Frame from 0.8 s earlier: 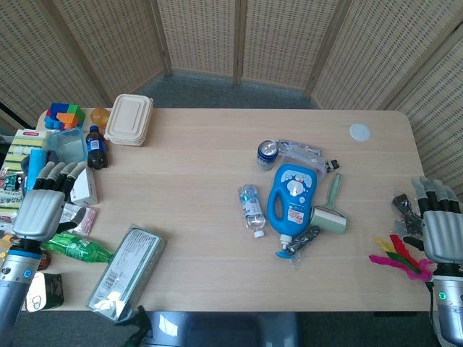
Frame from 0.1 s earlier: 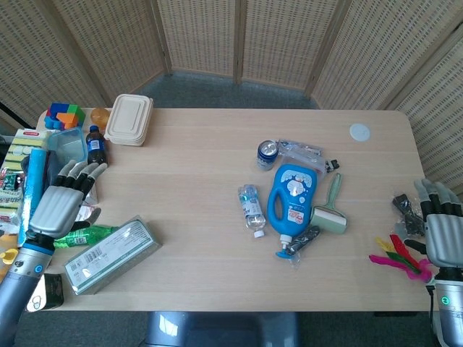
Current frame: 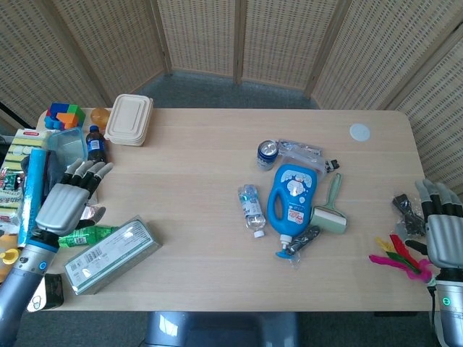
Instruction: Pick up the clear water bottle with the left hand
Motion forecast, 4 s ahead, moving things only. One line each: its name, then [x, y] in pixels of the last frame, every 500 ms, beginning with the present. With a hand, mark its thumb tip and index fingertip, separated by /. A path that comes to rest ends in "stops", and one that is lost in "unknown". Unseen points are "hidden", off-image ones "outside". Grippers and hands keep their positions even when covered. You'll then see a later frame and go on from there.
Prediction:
clear water bottle: [251, 210] [251, 210] [251, 210] [251, 210] [251, 210] [251, 210] [247, 213] [242, 202] [234, 190]
left robot hand: [103, 209]/[111, 165] [151, 208]/[171, 171] [192, 207]/[220, 177] [216, 209]/[244, 185] [231, 212]/[257, 192] [241, 216]/[264, 198] [239, 220]/[259, 206] [237, 212]/[254, 198] [228, 202]/[247, 185]
right robot hand: [399, 228]/[418, 182] [405, 231]/[427, 185] [411, 233]/[434, 188] [418, 236]/[443, 191] [425, 238]/[452, 193] [429, 239]/[458, 194] [430, 240]/[459, 194] [429, 239]/[457, 194] [418, 236]/[443, 191]

